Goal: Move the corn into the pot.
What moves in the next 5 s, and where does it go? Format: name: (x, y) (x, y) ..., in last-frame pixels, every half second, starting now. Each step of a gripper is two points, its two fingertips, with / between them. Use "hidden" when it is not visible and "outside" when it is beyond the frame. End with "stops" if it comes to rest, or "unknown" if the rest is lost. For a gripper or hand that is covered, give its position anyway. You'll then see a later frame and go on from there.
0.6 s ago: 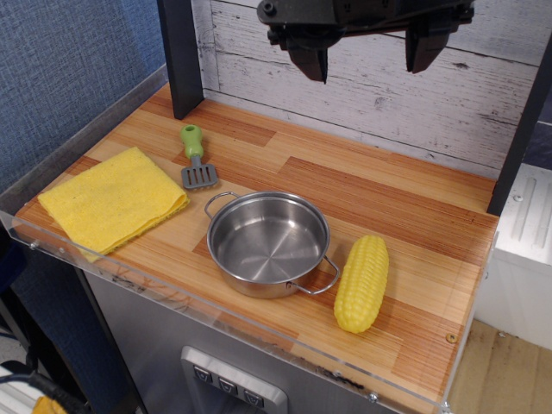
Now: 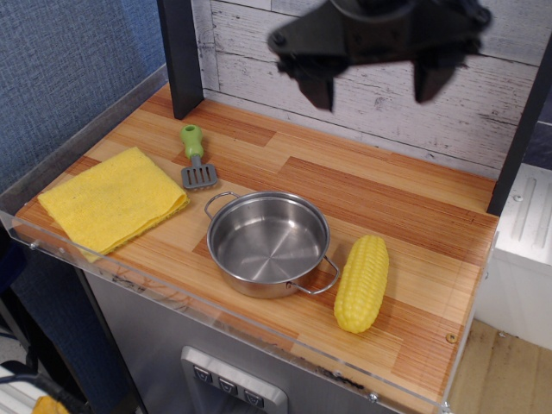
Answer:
yellow corn cob: (362, 283) (362, 283) (362, 283) (362, 283) (365, 285) (366, 285) (375, 268) (386, 247) (367, 206) (301, 153) (268, 188)
steel pot: (269, 244) (269, 244) (269, 244) (269, 244) (261, 244) (249, 242) stops
black robot gripper: (326, 110)/(423, 102) (323, 171)/(416, 168) (320, 231)/(409, 235) (319, 285)/(403, 294) (329, 297)/(407, 306) (330, 305)/(400, 315) (338, 289)/(406, 298) (351, 267)/(416, 276) (331, 225)/(396, 233) (264, 172)/(330, 176) (234, 209)/(295, 212)

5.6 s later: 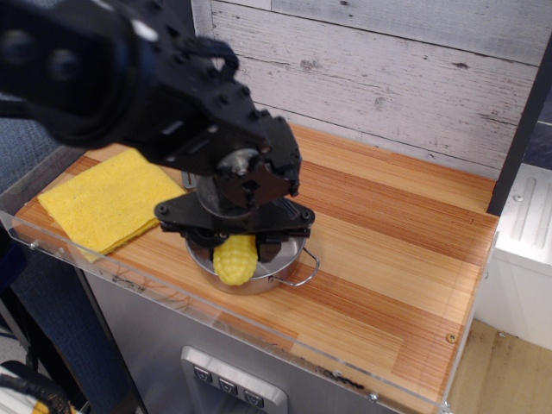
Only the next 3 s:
yellow corn cob: (238, 237) (245, 238) (253, 240) stops
black robot gripper: (207, 260)/(264, 262) (212, 267)/(273, 268) (216, 274)/(281, 274) (217, 254)/(287, 253) (215, 226)/(290, 224) (209, 186)/(289, 183) (204, 146)/(288, 142)

